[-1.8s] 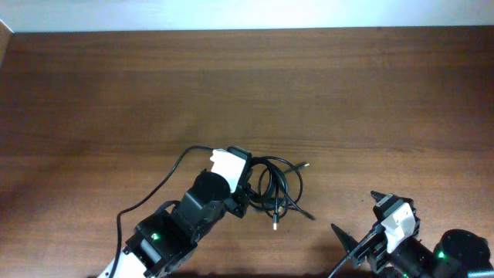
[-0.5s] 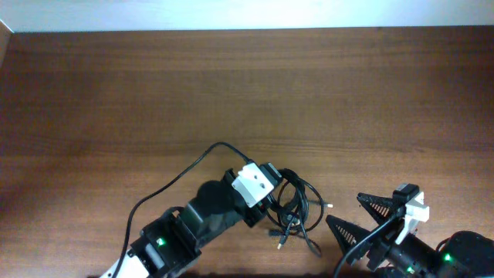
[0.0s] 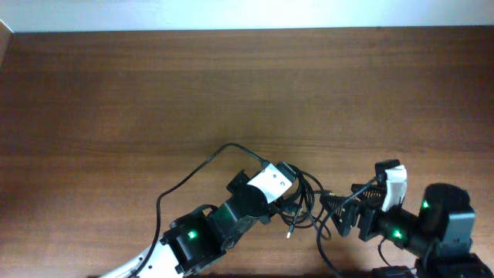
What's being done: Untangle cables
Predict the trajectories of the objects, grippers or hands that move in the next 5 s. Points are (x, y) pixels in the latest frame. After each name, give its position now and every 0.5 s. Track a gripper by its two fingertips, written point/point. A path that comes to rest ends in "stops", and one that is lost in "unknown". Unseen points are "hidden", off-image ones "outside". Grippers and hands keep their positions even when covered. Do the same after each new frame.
tangled black cable bundle: (303, 201) (303, 189) (307, 195) (295, 188) (283, 181) (275, 164) (267, 145) (276, 148) (286, 151) (288, 154) (276, 157)
robot's left gripper: (276, 169)/(278, 171) (271, 160)/(273, 162) (286, 171)/(287, 173) (278, 172)/(280, 174) (260, 167)/(261, 169) (242, 160)/(245, 161) (234, 149)/(236, 149) (247, 152)/(249, 151) (259, 160)/(261, 159) (261, 161)/(262, 161) (245, 163)/(247, 163)
robot's right gripper: (322, 198)/(350, 187) (308, 197)/(335, 185) (311, 195)/(344, 185) (316, 188)/(352, 187) (324, 185)/(361, 187) (316, 187)/(351, 188) (289, 185)/(313, 177) (291, 180)/(313, 171) (306, 167)/(321, 164) (316, 169)/(316, 169) (322, 170)/(323, 170)

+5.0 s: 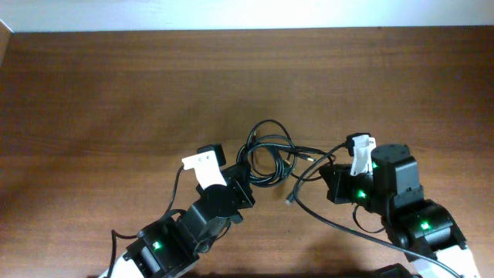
tangled black cable bundle: (276, 157) (281, 158) (301, 158) (275, 167) (261, 168) (276, 161) (274, 165) (262, 180) (244, 182) (272, 203) (306, 223)
robot's left gripper: (245, 163)/(247, 163) (253, 164)/(254, 164) (274, 163)/(276, 163) (241, 171)/(242, 171) (223, 171)/(225, 171) (244, 162)/(246, 161) (239, 169)/(241, 169) (224, 180)/(226, 180) (207, 175)/(209, 176) (258, 178)/(259, 180) (294, 195)/(294, 197)
robot's right gripper: (322, 170)/(323, 170) (330, 169)/(330, 169) (332, 171)/(333, 171) (330, 173)/(330, 173) (325, 175)/(325, 175) (331, 173)/(331, 173) (333, 175)/(334, 175) (331, 179)/(331, 179) (314, 178)/(348, 176) (308, 200)/(339, 179) (302, 232)/(319, 193)

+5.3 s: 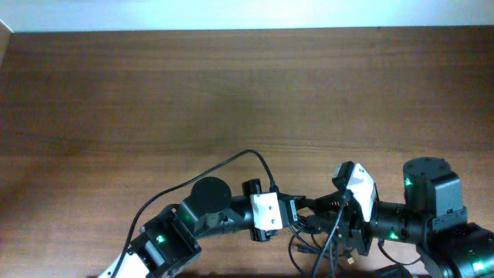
tangled black cable bundle: (315, 226) (316, 227) (316, 219) (312, 213) (307, 206) (303, 200) (306, 197) stops
robot's left gripper: (305, 200)/(305, 202) (304, 188)/(309, 210) (260, 172)/(284, 220) (245, 173)/(277, 210) (237, 170)/(271, 207) (212, 153)/(253, 174) (234, 147)/(271, 163) (260, 157)/(266, 188) (266, 170)/(260, 205) (275, 161)/(279, 191) (279, 168)/(281, 182)
robot's right gripper: (308, 218)/(314, 205) (313, 211)/(313, 209) (317, 199)/(317, 198) (311, 182)/(311, 182) (312, 182)/(313, 181) (313, 181)/(313, 181) (315, 177)/(315, 177) stops

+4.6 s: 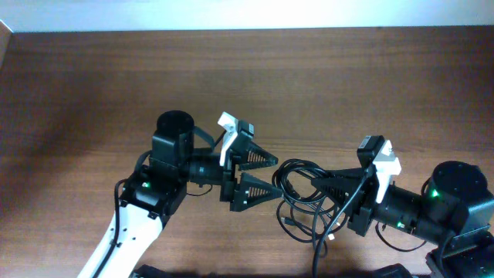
tangled black cable bundle: (306, 197) (306, 196) (307, 195) (307, 193) (303, 176) (301, 160) (303, 156) (304, 160) (308, 152) (312, 148) (314, 151)
robot's left gripper: (278, 162)/(281, 193) (279, 167)/(281, 183) (282, 167)/(285, 179) (286, 172)/(286, 173) (283, 157)/(284, 158) (275, 141)/(276, 141) (287, 142)/(287, 143) (288, 142)/(289, 142) (294, 147)/(295, 147) (286, 146)/(287, 146) (287, 147)/(287, 147)
robot's right gripper: (315, 177)/(315, 177) (316, 176)/(316, 176) (316, 176)/(316, 175) (317, 174)/(317, 174) (303, 194)/(327, 160) (301, 201)/(322, 166) (292, 163)/(305, 153) (299, 138)/(311, 135) (298, 130)/(302, 130) (303, 134)/(303, 134) (308, 142)/(309, 142)

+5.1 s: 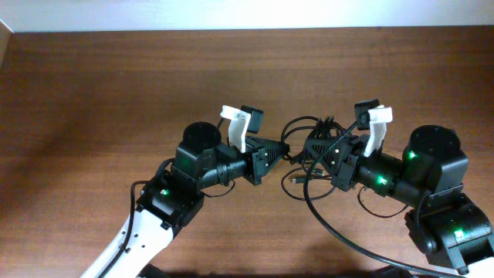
tangled black cable bundle: (315, 151) (319, 153) (325, 150) (327, 150) (327, 150) (327, 150) (327, 150) (325, 144) (324, 150) (326, 151) (327, 153)
robot's left gripper: (287, 147)/(287, 147) (271, 142)/(299, 154) (280, 144)/(305, 159) (292, 148)/(319, 165) (292, 142)/(320, 155) (297, 147)/(324, 161) (299, 146)/(325, 159) (292, 146)/(316, 154) (282, 137)/(308, 144) (283, 140)/(306, 146) (311, 154)/(327, 178)
robot's right gripper: (308, 142)/(309, 142) (310, 143)/(310, 143) (320, 140)/(320, 140) (320, 140)/(320, 140) (321, 141)/(322, 141) (321, 141)/(321, 141) (321, 141)/(321, 141) (322, 143)/(322, 143) (321, 148)/(322, 148) stops

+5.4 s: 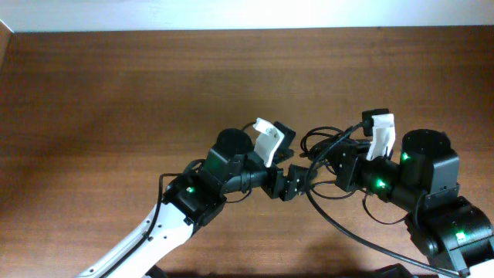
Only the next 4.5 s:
tangled black cable bundle: (329, 154) (329, 154) (329, 157) (328, 155) (327, 152) (327, 154) (328, 161) (328, 161) (335, 164) (326, 151)
robot's left gripper: (295, 154)/(317, 174) (298, 149)/(312, 161) (309, 158)/(316, 165) (315, 162)/(315, 162) (311, 157)/(322, 167) (289, 149)/(315, 165) (296, 141)/(322, 168) (316, 165)/(317, 167) (324, 168)/(325, 170) (304, 149)/(305, 150)
robot's right gripper: (323, 147)/(323, 147) (323, 147)/(323, 147) (322, 148)/(322, 148) (321, 149)/(321, 149) (320, 149)/(320, 149) (320, 149)/(320, 149) (320, 149)/(320, 149) (320, 150)/(320, 150) (319, 150)/(321, 149) (307, 154)/(333, 147)

